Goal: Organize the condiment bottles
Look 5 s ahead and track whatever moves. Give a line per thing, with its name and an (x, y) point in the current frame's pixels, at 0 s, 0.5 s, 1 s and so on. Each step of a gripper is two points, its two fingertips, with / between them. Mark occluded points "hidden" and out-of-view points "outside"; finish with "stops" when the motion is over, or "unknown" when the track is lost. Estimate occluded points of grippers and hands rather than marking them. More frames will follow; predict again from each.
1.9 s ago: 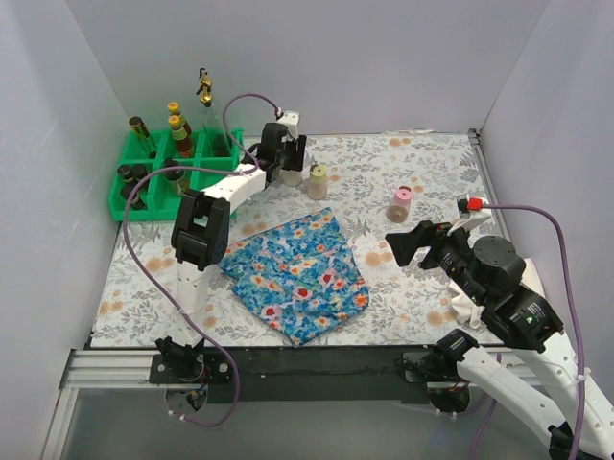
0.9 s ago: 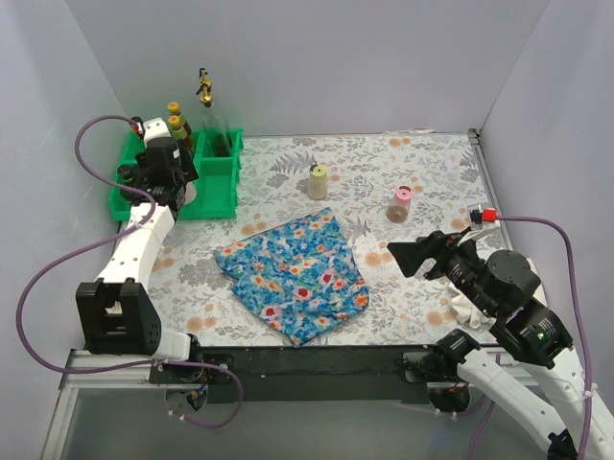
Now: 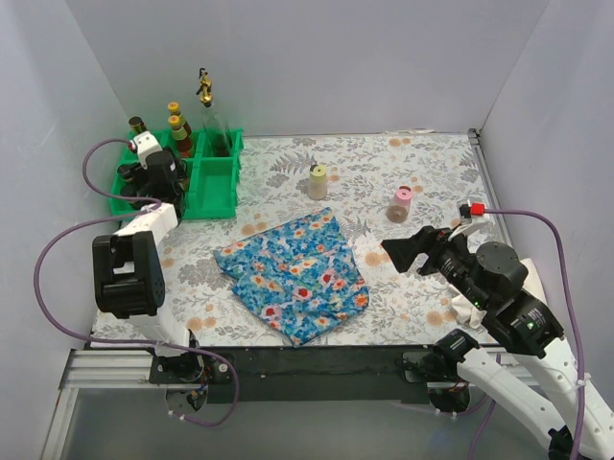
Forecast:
yellow-capped shaker bottle: (318, 181) (318, 181) (318, 181) (318, 181) (318, 181) (318, 181) (318, 181) (318, 181) (317, 181) (311, 188) (257, 155)
robot's left gripper: (154, 176)/(170, 167) (156, 181)/(178, 169) (150, 165)/(178, 148) (212, 167)/(240, 158) (276, 199)/(303, 198) (289, 167)/(316, 167) (289, 168)/(317, 169) (303, 162)/(330, 166) (315, 174)/(328, 176) (309, 178)/(322, 180) (252, 140)/(268, 138)
robot's right gripper: (384, 240)/(412, 236) (382, 240)/(410, 237) (384, 241)/(412, 240) (399, 242)/(430, 243) (398, 242)/(432, 246) (395, 228)/(430, 228) (379, 236)/(409, 236) (377, 238)/(406, 237) (378, 235)/(408, 233) (387, 235)/(419, 235) (397, 236)/(428, 235)

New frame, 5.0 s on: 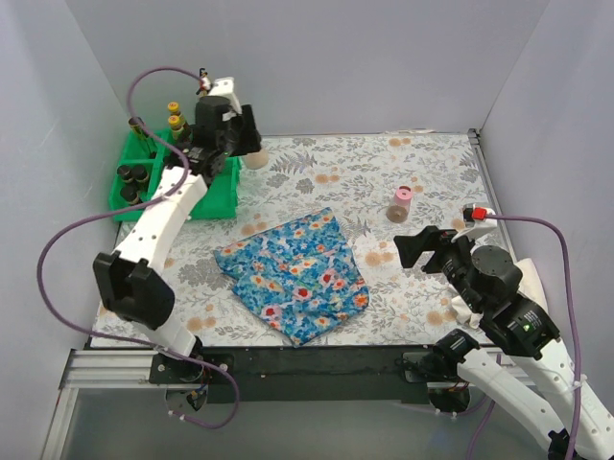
yellow-capped shaker bottle: (252, 152) (213, 166) (218, 172) stops
robot's left gripper: (243, 140)/(259, 137) (202, 155)/(216, 150) (209, 164)/(222, 160) (213, 168)/(226, 165) (204, 158)/(231, 151) (250, 132)/(279, 129) (343, 167)/(372, 175) (385, 184)/(411, 199) (391, 185)/(414, 200) (400, 191)/(411, 199) (371, 164)/(386, 170)
robot's right gripper: (397, 236)/(428, 235) (392, 239)/(422, 238) (391, 238)/(421, 237) (389, 237)/(420, 236) (393, 233)/(425, 232) (416, 235)/(448, 234) (432, 234)/(465, 234) (438, 233)/(472, 234) (441, 233)/(476, 233) (442, 231)/(478, 232) (422, 239)/(455, 240)

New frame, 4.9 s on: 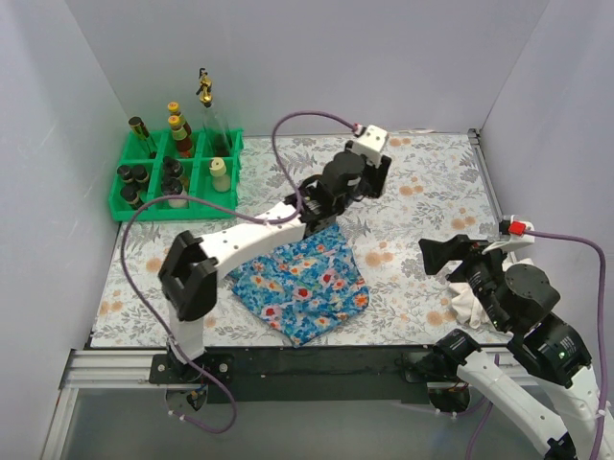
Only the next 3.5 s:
pink-capped spice jar: hidden (267, 170) (218, 182) (211, 190) (217, 191) (220, 194) (220, 195) hidden
robot's left gripper: (370, 163)/(385, 170) (252, 153)/(269, 153) (200, 169)/(216, 165) (194, 180)/(209, 175) (205, 177)/(218, 173) (210, 181)/(223, 179) (203, 172)/(232, 167) (254, 176)/(279, 178)
robot's right gripper: (422, 239)/(455, 240) (415, 241)/(447, 241) (408, 239)/(439, 239) (406, 239)/(437, 239) (404, 237)/(435, 238) (400, 238)/(431, 239) (401, 240)/(430, 241) (389, 234)/(421, 235)

